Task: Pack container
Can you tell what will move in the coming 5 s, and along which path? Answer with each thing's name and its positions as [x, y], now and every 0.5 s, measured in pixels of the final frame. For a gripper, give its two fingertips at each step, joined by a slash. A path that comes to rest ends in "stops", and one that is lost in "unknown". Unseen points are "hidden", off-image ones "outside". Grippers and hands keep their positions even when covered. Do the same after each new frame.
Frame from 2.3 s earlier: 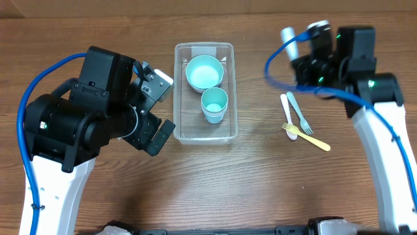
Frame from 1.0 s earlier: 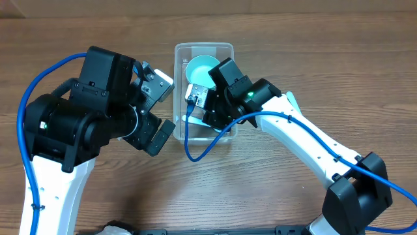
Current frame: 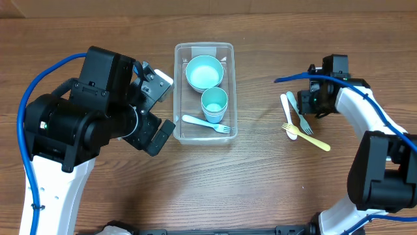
mint green plastic fork: [300, 114] [301, 114] [302, 114] [304, 91] [287, 88] [241, 113] [205, 133] stops
yellow plastic fork: [306, 137] [306, 137] [306, 137] [306, 137] [306, 137] hidden hidden [306, 137] [305, 139] [298, 144] [288, 129]
robot's right gripper: [298, 106]/[313, 106] [294, 114]/[307, 113] [296, 112]/[305, 111] [300, 110]/[302, 110] [252, 89]/[254, 88] [199, 119]/[199, 117] [199, 117]/[205, 103] [309, 113]/[327, 115] [284, 134]/[303, 132] [287, 134]/[292, 134] [289, 116]/[294, 116]

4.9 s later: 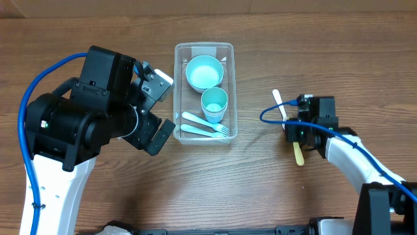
yellow plastic fork: [295, 140] [255, 102] [203, 117] [206, 135] stops
white plastic spoon: [283, 112] [283, 112] [283, 112] [283, 112] [283, 112] [283, 112] [283, 112] [282, 104] [281, 82] [211, 111] [197, 119]
robot's right gripper: [288, 125]/[293, 125] [222, 99]/[225, 95] [188, 118]/[190, 110] [231, 93]/[252, 77] [276, 109]/[295, 109] [277, 116]/[294, 115] [276, 114]/[289, 113] [284, 115]/[286, 115] [283, 94]/[285, 94] [202, 125]/[203, 124] [203, 127]/[211, 111]

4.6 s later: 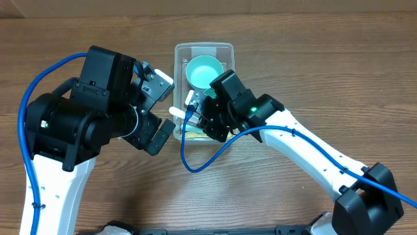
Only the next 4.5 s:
white plastic spoon: [194, 119] [198, 119] [203, 120] stops
robot's left gripper: [135, 107]/[170, 131] [135, 107]/[170, 131] [135, 107]/[170, 131] [135, 107]/[170, 131] [135, 107]/[170, 131] [135, 107]/[170, 131] [132, 76]/[173, 101] [127, 126]/[163, 138] [140, 141]/[170, 149] [139, 141]/[170, 149]
robot's right gripper: [201, 125]/[201, 123] [206, 128]/[215, 114] [219, 140]/[244, 114] [267, 134]/[300, 114] [269, 159]/[300, 142] stops

